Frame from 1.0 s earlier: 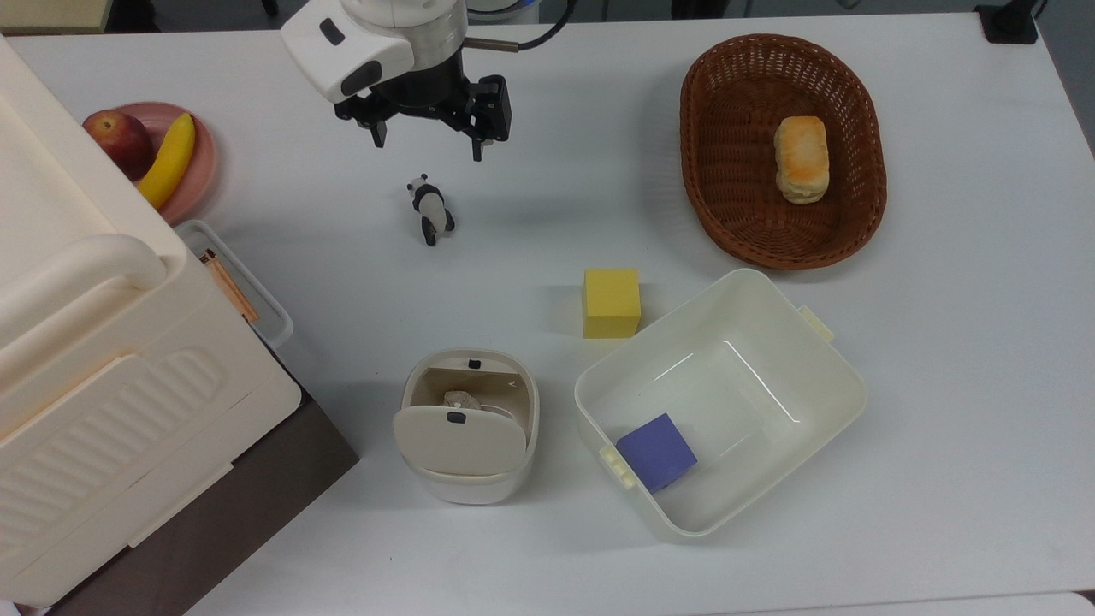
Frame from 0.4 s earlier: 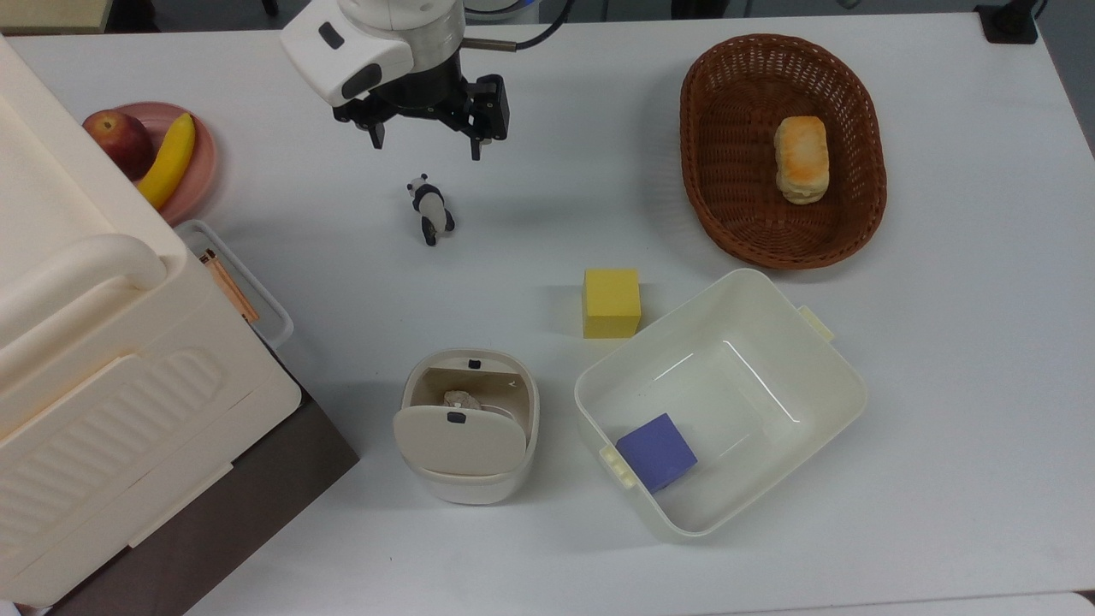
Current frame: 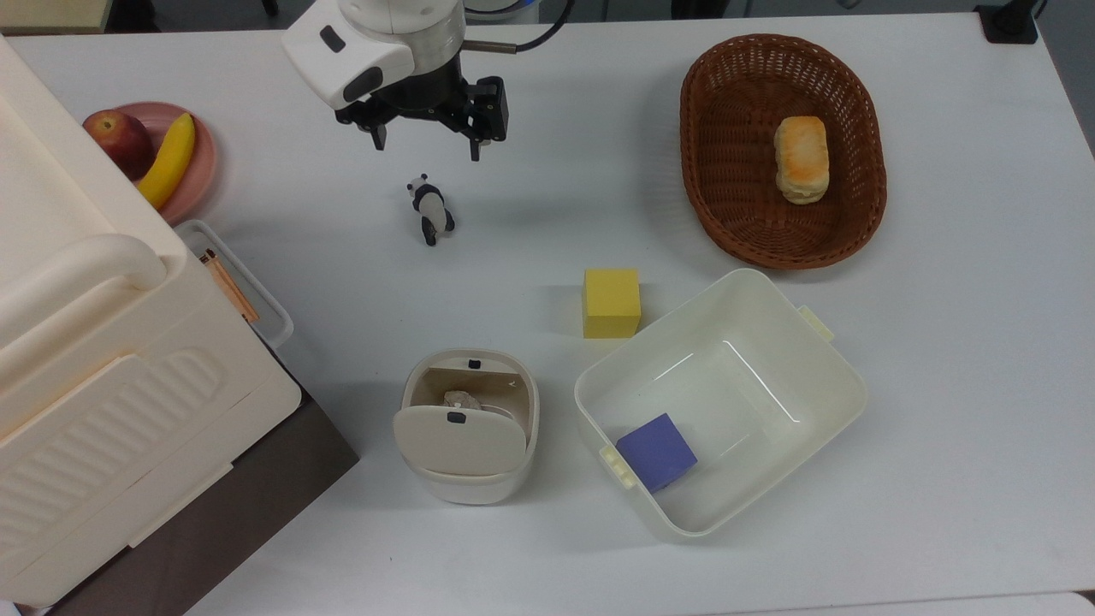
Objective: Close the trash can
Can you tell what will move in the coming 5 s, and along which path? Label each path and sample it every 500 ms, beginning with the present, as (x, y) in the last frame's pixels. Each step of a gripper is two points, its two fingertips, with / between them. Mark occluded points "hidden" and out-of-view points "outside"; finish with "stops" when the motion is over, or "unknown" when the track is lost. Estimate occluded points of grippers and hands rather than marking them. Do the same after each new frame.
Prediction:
black and white panda figurine: (431, 209) (431, 209) (430, 213) (446, 287) (442, 346) (445, 385) (441, 386) (440, 388) (440, 395) (440, 397) (445, 412)
gripper: (387, 143)/(473, 153) (394, 164)/(467, 171) (413, 230)/(453, 232) (465, 331)/(467, 331) (456, 385)/(457, 385) (449, 429)/(450, 429) (439, 420)/(440, 420) (441, 423)/(442, 423) (442, 433)/(443, 433) (437, 432)/(438, 432) (445, 453)/(446, 453)

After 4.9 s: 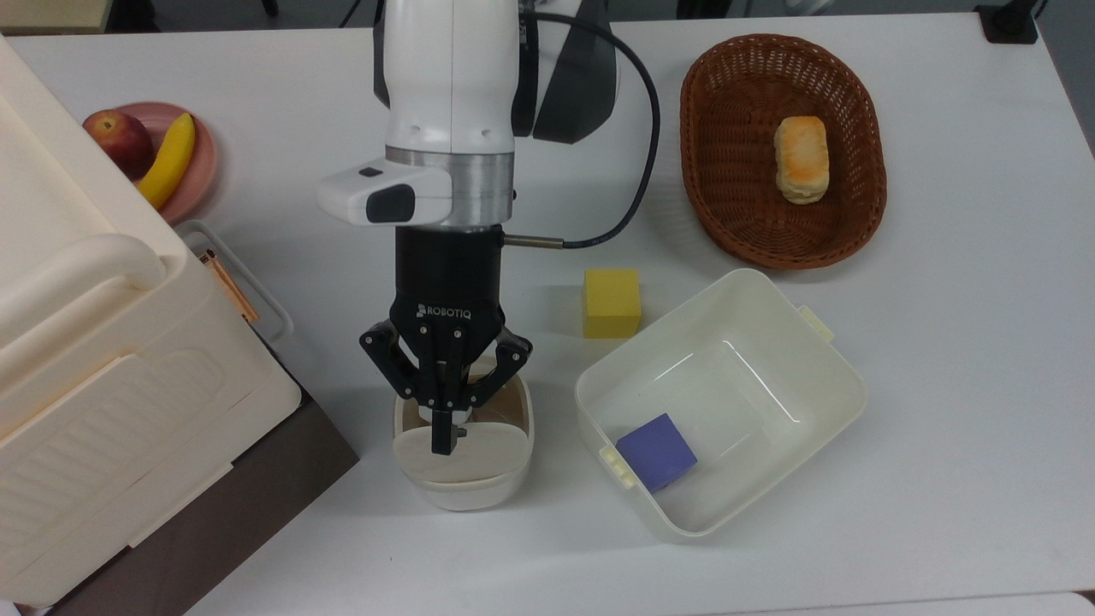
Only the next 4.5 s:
gripper: (444, 449)/(445, 449) (445, 435)/(446, 436) (467, 370)/(467, 370) (473, 381)/(474, 381) (472, 392)/(473, 392) (474, 361)/(477, 361) (476, 364)/(478, 364) (468, 400)/(469, 401) (468, 394)/(469, 394) (464, 268)/(499, 271)

